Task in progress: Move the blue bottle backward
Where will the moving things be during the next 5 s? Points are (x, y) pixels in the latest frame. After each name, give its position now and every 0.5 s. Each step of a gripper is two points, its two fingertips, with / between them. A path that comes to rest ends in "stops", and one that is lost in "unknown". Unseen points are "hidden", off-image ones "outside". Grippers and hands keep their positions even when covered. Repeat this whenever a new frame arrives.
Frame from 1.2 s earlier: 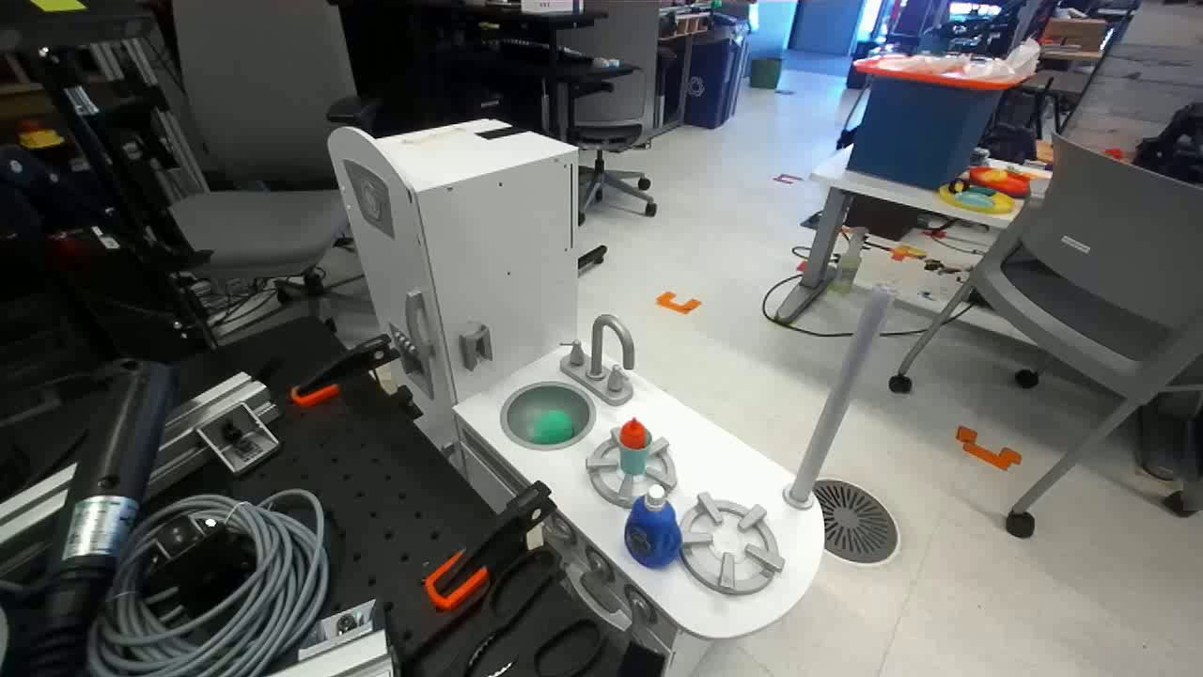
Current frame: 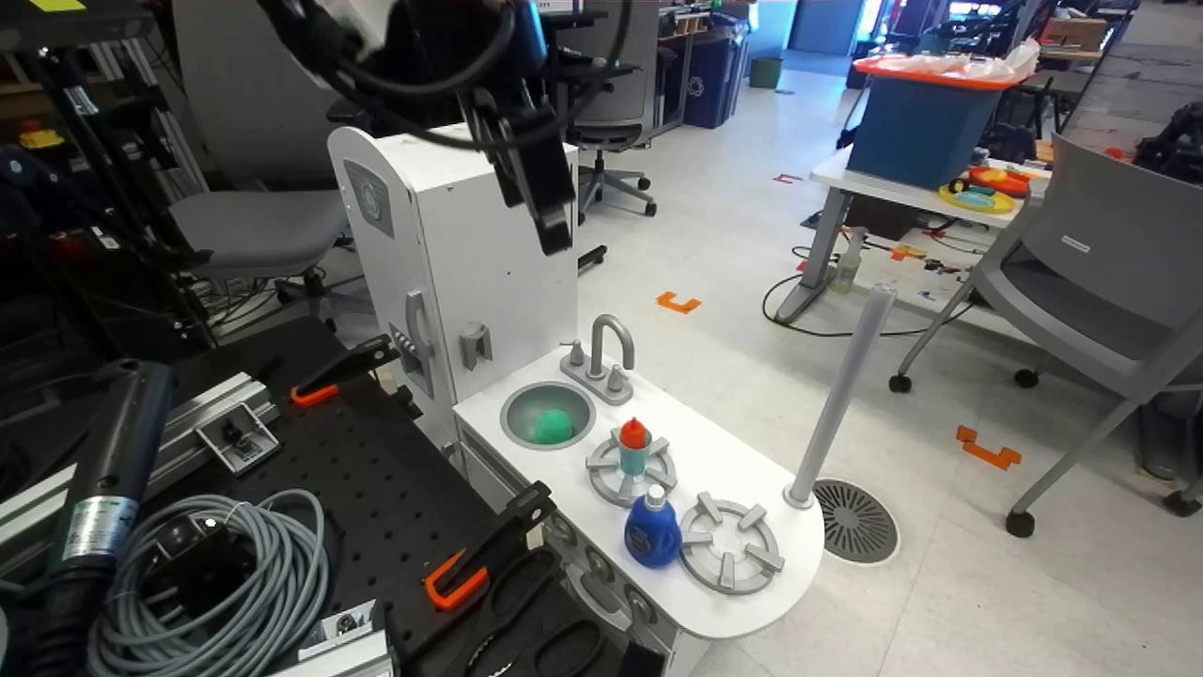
blue bottle: (652, 530) (652, 530) (652, 530) (652, 530) (652, 530) (652, 530) (652, 530) (653, 520) (665, 487) (726, 433) (729, 439)
gripper: (555, 243)/(519, 201) (658, 386)/(624, 328) (675, 436)/(645, 385) (641, 482)/(611, 435) (665, 526)/(619, 485) (695, 515)/(649, 478) (681, 523)/(641, 490) (668, 502)/(651, 487) (678, 454)/(668, 443) (743, 405)/(732, 393) (756, 418)/(746, 406)

